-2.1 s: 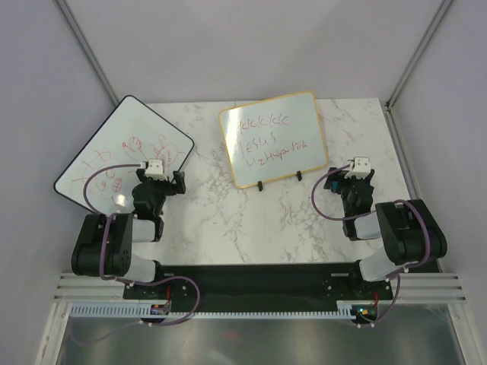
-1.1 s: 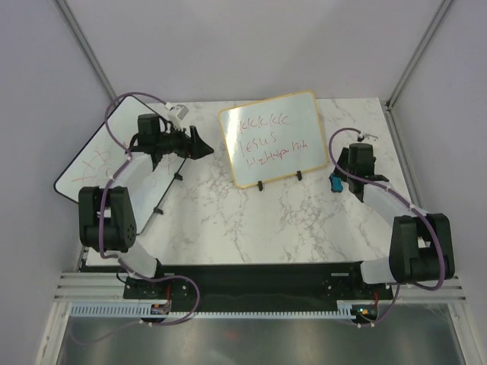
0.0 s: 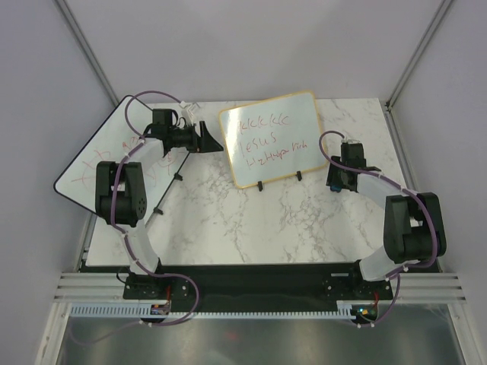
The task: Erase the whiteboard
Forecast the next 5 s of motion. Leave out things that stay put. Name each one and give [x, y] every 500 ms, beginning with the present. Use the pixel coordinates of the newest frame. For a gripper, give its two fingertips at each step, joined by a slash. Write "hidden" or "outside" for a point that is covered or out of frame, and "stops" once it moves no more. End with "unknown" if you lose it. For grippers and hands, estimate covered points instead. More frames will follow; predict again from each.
blue eraser: [336, 182] [336, 183] [336, 183] [325, 168] [305, 145] [266, 134] [245, 128] [275, 117] [271, 118] [288, 111] [286, 128]
left gripper: [221, 146]/[224, 150] [221, 146]/[224, 150] [221, 146]/[224, 150] [225, 144]/[227, 147] [230, 140]/[232, 143] stops
right gripper: [327, 183]/[345, 186] [329, 181]/[344, 182] [330, 181]/[343, 182] [322, 168]/[330, 167] [304, 146]/[310, 144] [264, 136]/[271, 133] [244, 130]/[250, 127] [272, 118]/[279, 117] [269, 119]/[276, 117] [285, 112]/[292, 110] [285, 129]/[292, 128]

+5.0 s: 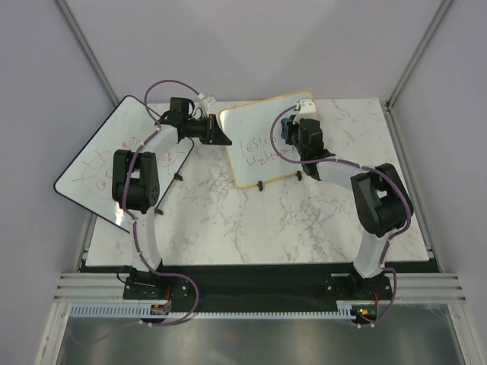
blue eraser: [286, 129] [246, 149] [289, 139] [246, 162] [281, 152] [262, 156] [260, 161] hidden [248, 170] hidden hidden
right gripper: [285, 130]/[291, 129] [245, 150]/[252, 147] [286, 139]/[293, 139] [244, 162]/[251, 160] [279, 153]/[285, 152] [260, 157]/[267, 156] [262, 162]/[268, 161] [271, 164]/[278, 163] [247, 171]/[254, 169] [284, 156]/[291, 156] [305, 146]/[312, 147]

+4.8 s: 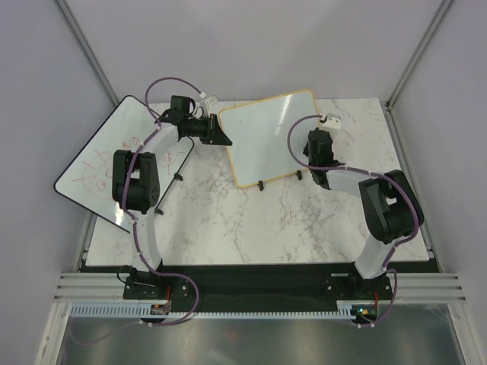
blue eraser: hidden hidden [237, 127] [262, 112] [247, 122] hidden hidden hidden [385, 185] stops
left gripper: [231, 143]/[232, 145] [231, 143]/[232, 145] [230, 143]/[231, 145] [230, 143]/[231, 145] [231, 143]/[231, 145] [231, 143]/[231, 145] [231, 143]/[231, 145] [229, 143]/[231, 147] [226, 142]/[230, 152] [214, 157]/[217, 172] [195, 188]/[194, 206]
right gripper: [306, 147]/[313, 148] [294, 143]/[301, 144] [237, 129]/[243, 125] [260, 114]/[267, 112] [246, 123]/[252, 121] [298, 137]/[305, 139] [343, 145]/[350, 148] [353, 149]/[361, 154] [350, 151]/[368, 159] [341, 155]/[374, 169] [332, 169]/[369, 182]

